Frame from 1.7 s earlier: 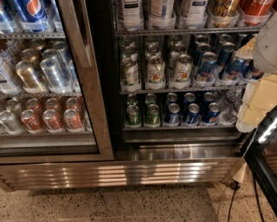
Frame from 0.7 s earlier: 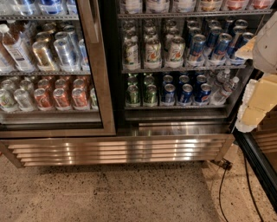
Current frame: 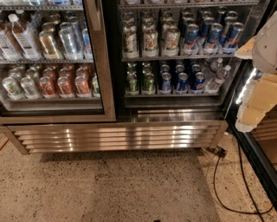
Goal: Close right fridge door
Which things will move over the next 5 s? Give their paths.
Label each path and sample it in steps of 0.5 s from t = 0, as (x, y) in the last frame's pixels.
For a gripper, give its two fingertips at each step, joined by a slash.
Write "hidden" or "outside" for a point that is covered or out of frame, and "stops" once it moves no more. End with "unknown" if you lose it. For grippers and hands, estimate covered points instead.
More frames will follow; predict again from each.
steel-framed glass fridge door: (259, 113) (257, 101) (235, 82) (215, 67) (213, 65) (200, 63) (166, 62) (131, 61) (142, 65) (143, 68) (128, 73)

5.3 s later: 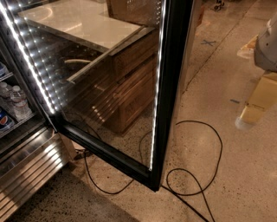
steel-framed glass fridge door: (113, 76) (113, 76) (113, 76) (113, 76) (113, 76) (113, 76) (113, 76) (113, 76) (113, 76) (123, 78) (150, 82)
robot gripper: (238, 54)/(240, 126) (235, 51)/(236, 117) (225, 47)/(227, 107) (216, 47)/(218, 98) (214, 61)/(215, 87) (211, 70)/(213, 78) (206, 69)/(209, 74) (195, 77)/(198, 81) (193, 78)/(196, 81) (188, 76)/(191, 79) (187, 76)/(190, 80)

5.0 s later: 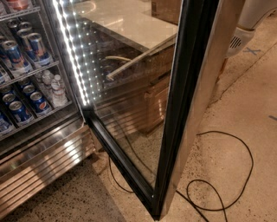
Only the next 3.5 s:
steel-framed glass fridge door: (150, 82) (179, 81) (183, 80) (172, 80) (165, 79) (156, 79) (150, 80) (143, 78)

